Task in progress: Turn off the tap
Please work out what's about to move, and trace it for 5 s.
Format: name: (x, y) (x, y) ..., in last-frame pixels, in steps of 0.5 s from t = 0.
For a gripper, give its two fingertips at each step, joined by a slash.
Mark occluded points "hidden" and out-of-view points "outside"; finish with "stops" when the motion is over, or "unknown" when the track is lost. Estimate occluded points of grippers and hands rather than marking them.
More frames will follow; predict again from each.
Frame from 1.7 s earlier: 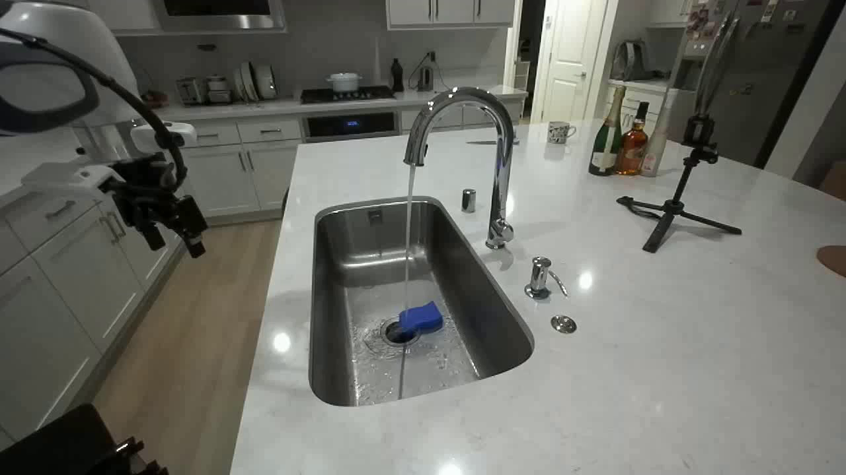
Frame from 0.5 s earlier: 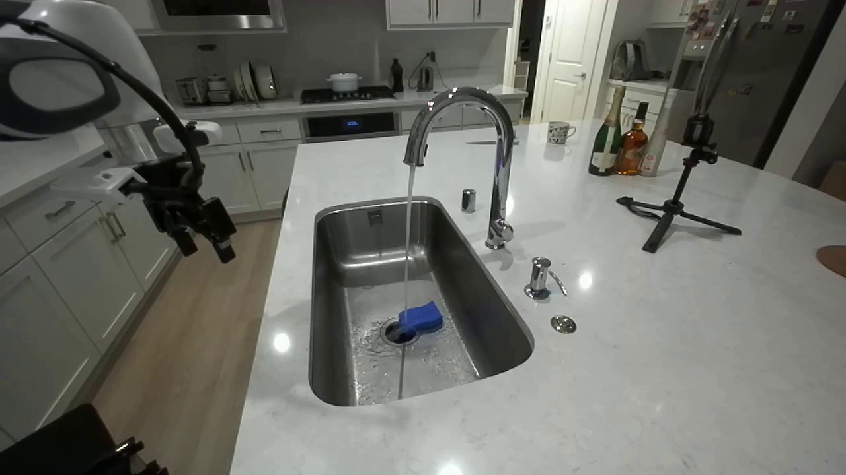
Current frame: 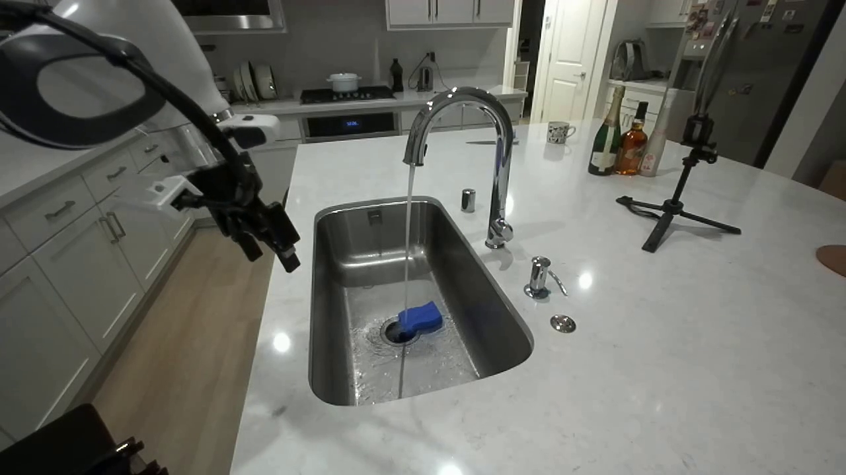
gripper: (294, 267)/(258, 258) (374, 264)/(333, 260) (405, 266)/(363, 262) (408, 264)/(369, 258) (452, 264)/(414, 259) (490, 266)/(448, 265) (526, 268)/(480, 267) (532, 250)/(488, 251) (519, 243)/(477, 245) (524, 243)/(482, 245) (525, 240)/(493, 241)

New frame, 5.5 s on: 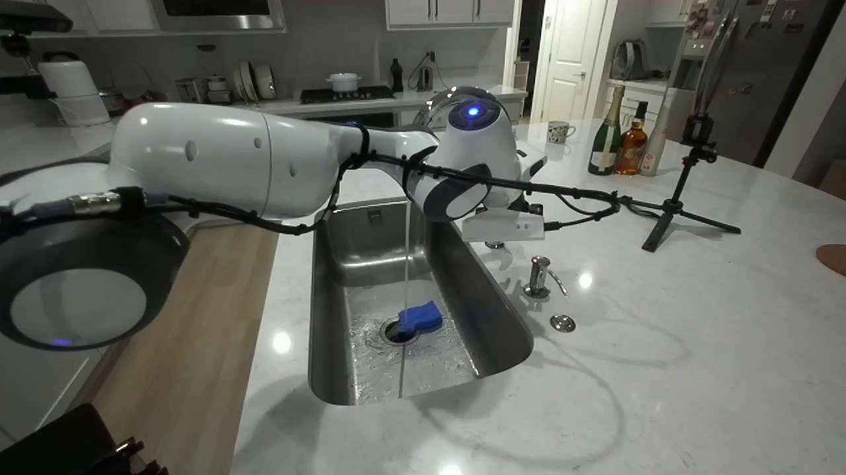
gripper: (521, 234)/(511, 235) (516, 238)/(515, 238) (510, 236)/(509, 236) (512, 237)/(511, 237) (516, 236)/(516, 236) (517, 234)/(517, 234) (514, 219)/(513, 219) (501, 220)/(501, 220) (514, 212)/(514, 212) (542, 214)/(542, 214) (554, 235)/(553, 235)

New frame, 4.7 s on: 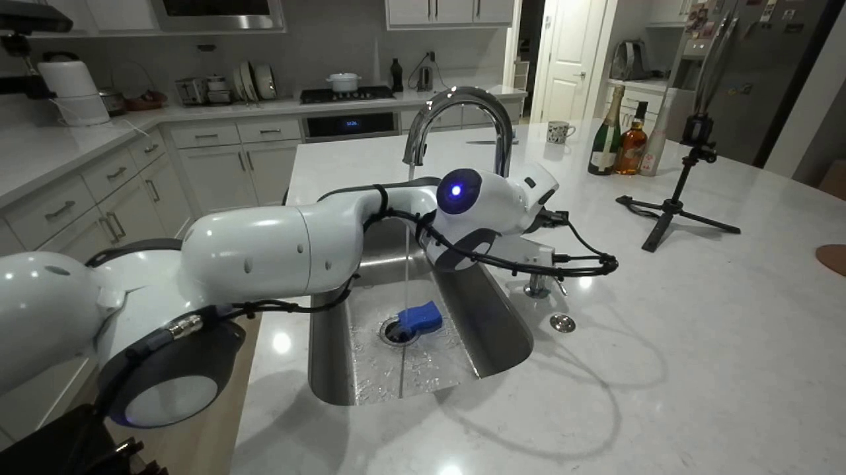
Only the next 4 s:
gripper: (552, 224)/(552, 224) (545, 235)/(545, 235) (524, 230)/(524, 230) (520, 231)/(520, 231) (523, 236)/(522, 236) (538, 227)/(537, 227) (536, 238)/(536, 238) (519, 250)/(518, 250) (514, 254)/(508, 254)

